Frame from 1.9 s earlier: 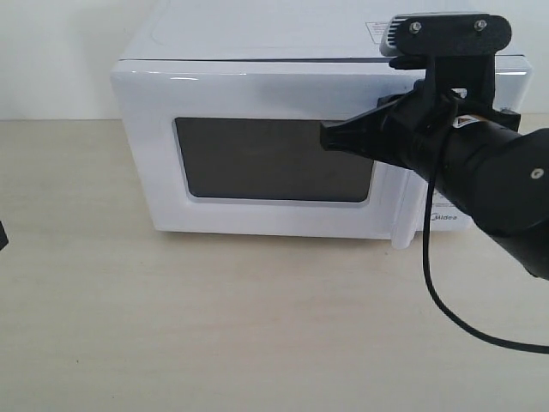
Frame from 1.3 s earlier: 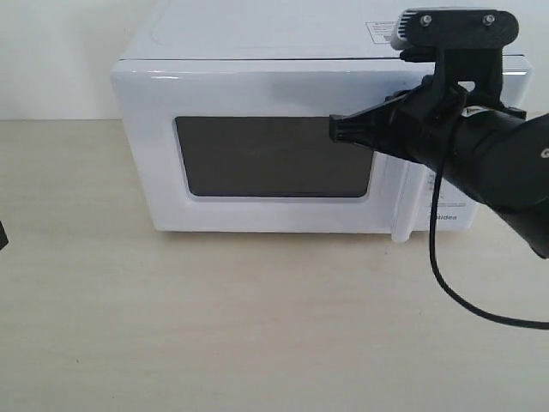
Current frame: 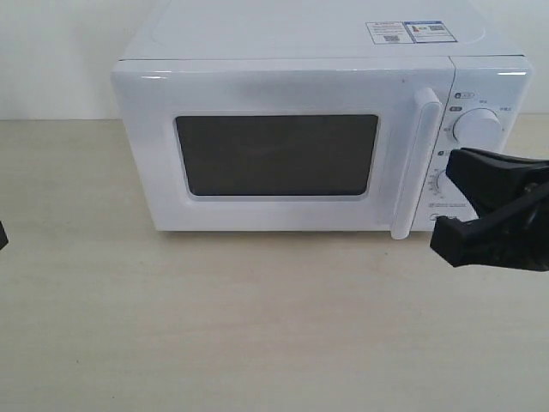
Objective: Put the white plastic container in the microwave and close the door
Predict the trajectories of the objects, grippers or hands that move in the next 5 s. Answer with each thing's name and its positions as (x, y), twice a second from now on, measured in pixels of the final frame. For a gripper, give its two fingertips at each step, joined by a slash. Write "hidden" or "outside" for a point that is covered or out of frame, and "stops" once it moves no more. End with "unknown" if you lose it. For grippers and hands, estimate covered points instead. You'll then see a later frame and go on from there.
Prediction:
robot's right gripper: (456, 158)/(456, 158) (443, 173)/(443, 173) (445, 171)/(445, 171) outside outside outside outside outside outside outside outside

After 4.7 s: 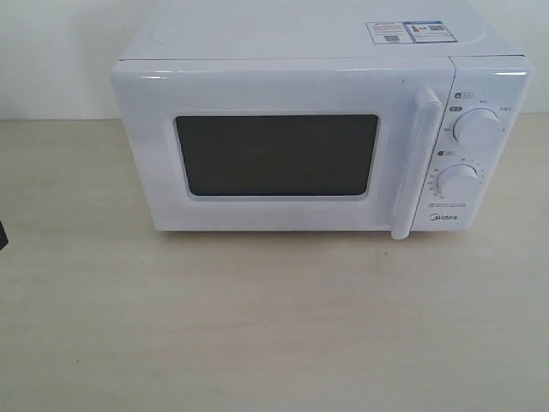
robot's left gripper: outside/(2, 231) outside/(2, 231) outside/(2, 231) outside outside outside outside outside outside stops

